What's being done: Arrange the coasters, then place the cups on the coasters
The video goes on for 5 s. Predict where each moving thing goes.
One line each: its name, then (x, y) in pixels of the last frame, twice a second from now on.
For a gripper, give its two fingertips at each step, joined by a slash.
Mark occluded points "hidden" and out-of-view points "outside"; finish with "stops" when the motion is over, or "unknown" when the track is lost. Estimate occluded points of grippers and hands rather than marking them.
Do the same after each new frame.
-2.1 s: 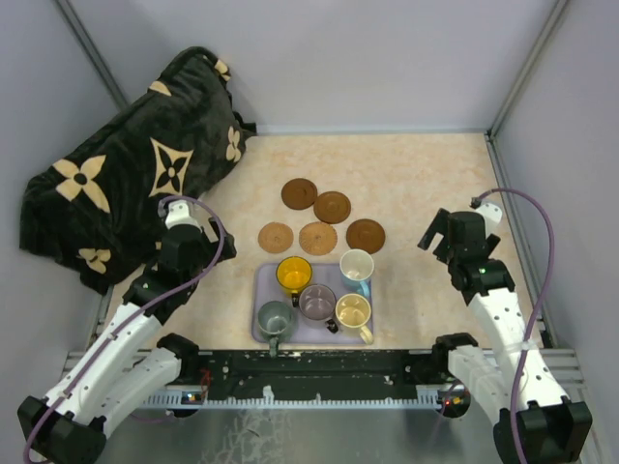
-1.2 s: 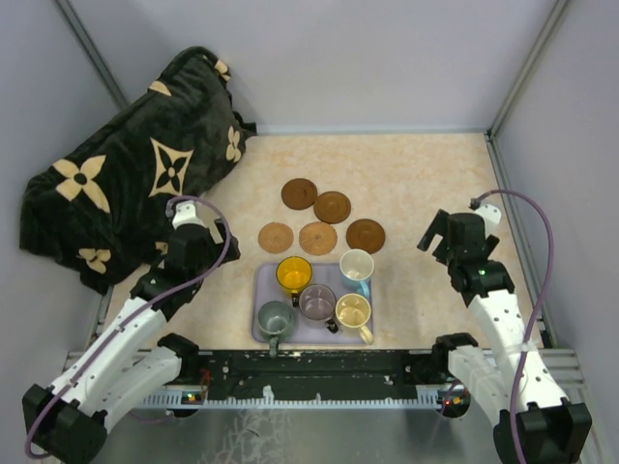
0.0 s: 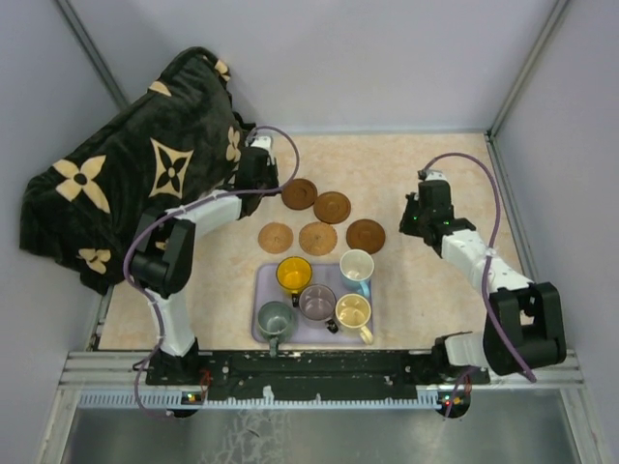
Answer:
dark brown wooden coaster: (299, 193) (299, 193) (300, 194) (295, 193) (273, 193) (254, 199) (249, 208) (248, 210) hidden hidden hidden
dark brown wooden coaster: (366, 236) (366, 236) (366, 236) (366, 235) (381, 228) (398, 219) (401, 216) stops
light woven coaster: (276, 237) (276, 237) (276, 237) (276, 237) (276, 237) (276, 237) (276, 237) (276, 237) (276, 237) (278, 234) (286, 223)
light woven coaster: (317, 238) (317, 238) (317, 238) (317, 238) (317, 238) (317, 238) (317, 238) (317, 238) (317, 238) (317, 238) (333, 237)
robot's left gripper: (276, 181)/(276, 181) (291, 178)/(291, 178) (298, 194)/(298, 194) (295, 191)/(295, 191) (259, 191)/(259, 191) (249, 204)/(249, 204) (248, 210)/(248, 210) (261, 225)/(271, 225) (272, 239)/(278, 239) (276, 235)/(282, 235) (286, 222)/(292, 222)
robot's right gripper: (401, 223)/(402, 223) (382, 220)/(383, 220) (367, 232)/(368, 232) (367, 236)/(367, 236) (385, 226)/(386, 226) (404, 212)/(404, 212) (401, 207)/(402, 207) (361, 201)/(363, 201) (326, 221)/(327, 221) (323, 235)/(324, 235) (331, 238)/(332, 237)

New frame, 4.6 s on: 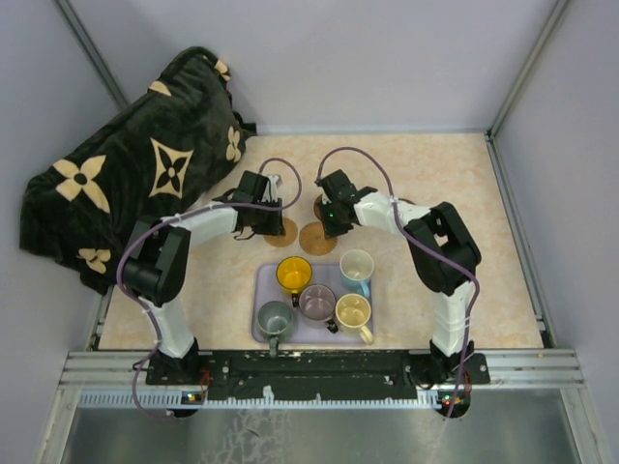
dark brown wooden coaster: (401, 215) (401, 215) (401, 215) (404, 214) (407, 214) (409, 215) (409, 215) (409, 215) (409, 215) (409, 214) (415, 206)
light woven coaster: (280, 232) (288, 220) (292, 213) (288, 208) (284, 206) stops
light woven coaster: (317, 238) (339, 237) (358, 229) (366, 215) (370, 206) stops
robot's left gripper: (278, 233)/(284, 233) (288, 218)/(294, 219) (290, 215)/(295, 215) (284, 209)/(289, 209) (281, 207)/(287, 206) (281, 207)/(287, 206) (278, 205)/(287, 205) (269, 202)/(285, 202) (272, 209)/(288, 209) (276, 208)/(291, 208) (280, 208)/(295, 208)
robot's right gripper: (325, 238)/(326, 237) (338, 237)/(339, 237) (369, 229)/(370, 229) (376, 207)/(377, 207) (377, 204)/(378, 204) (383, 199)/(384, 199) (388, 184)/(389, 185) (395, 225)/(396, 225) (391, 229)/(392, 229) (396, 227)/(398, 228) (408, 224)/(409, 224)

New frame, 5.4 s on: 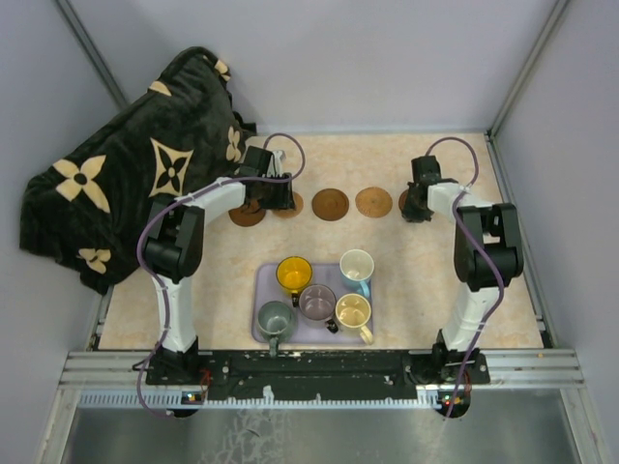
robot's left gripper: (280, 208)/(295, 208) (279, 206)/(294, 206) (279, 196)/(294, 196) (256, 206)/(272, 205) (248, 221)/(263, 218) (250, 229)/(264, 226) (251, 230)/(264, 227) (251, 229)/(265, 226) (237, 220)/(254, 217) (226, 239)/(254, 236) (230, 257)/(257, 256)
robot's right gripper: (408, 220)/(409, 221) (402, 237)/(403, 237) (399, 222)/(400, 222) (390, 209)/(392, 209) (374, 218)/(375, 218) (384, 204)/(386, 204) (393, 201)/(395, 201) (397, 195)/(399, 196) (405, 205)/(426, 209) (408, 239)/(432, 244) (371, 268)/(396, 268)

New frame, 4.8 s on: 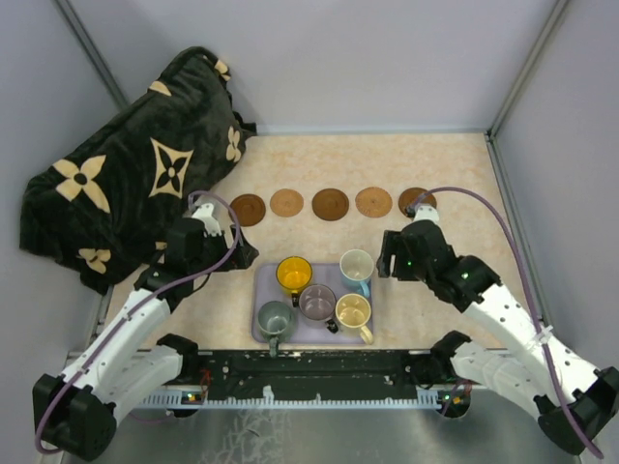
light blue mug: (357, 270) (357, 270) (357, 270) (357, 270) (358, 265) (359, 258) (370, 236) (412, 196) (424, 186) stops
robot's right gripper: (378, 263)/(404, 263) (353, 286)/(377, 282) (356, 284)/(376, 282) (357, 285)/(373, 283) (361, 284)/(363, 283) (361, 282)/(364, 282) (371, 244)/(374, 243) (416, 209)/(419, 209) (422, 191)/(425, 192) stops

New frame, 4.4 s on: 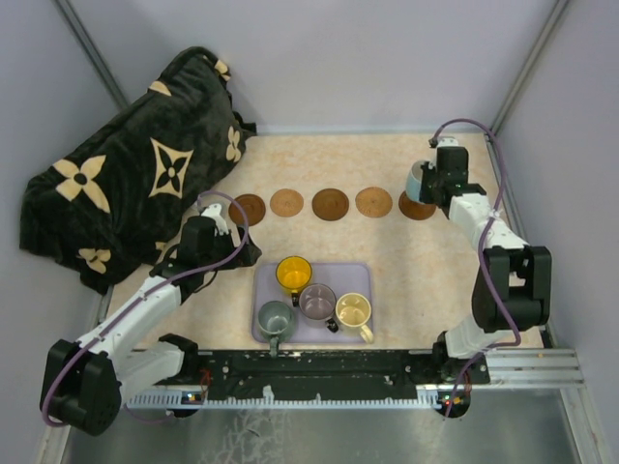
robot's right gripper: (424, 193)/(427, 193) (424, 192)/(427, 192) (424, 194)/(427, 194) (424, 196)/(428, 195) (423, 198)/(426, 198) (423, 200)/(426, 200) (423, 200)/(427, 200) (424, 203)/(427, 203) (417, 203)/(435, 203) (418, 192)/(439, 193) (379, 234)/(398, 231)

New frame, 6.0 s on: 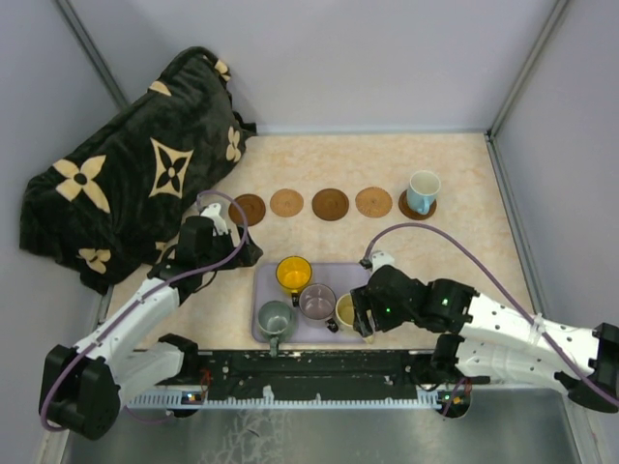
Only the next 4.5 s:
cream mug: (353, 313) (354, 311) (354, 308) (355, 304) (355, 300) (354, 297) (354, 294) (355, 284) (348, 254) (366, 204)
robot's right gripper: (355, 325)/(378, 316) (355, 335)/(378, 325) (357, 334)/(370, 329) (361, 333)/(371, 329) (359, 326)/(372, 321) (356, 318)/(369, 314) (358, 317)/(366, 315) (360, 312)/(364, 311) (348, 278)/(352, 276) (371, 228)/(375, 227)

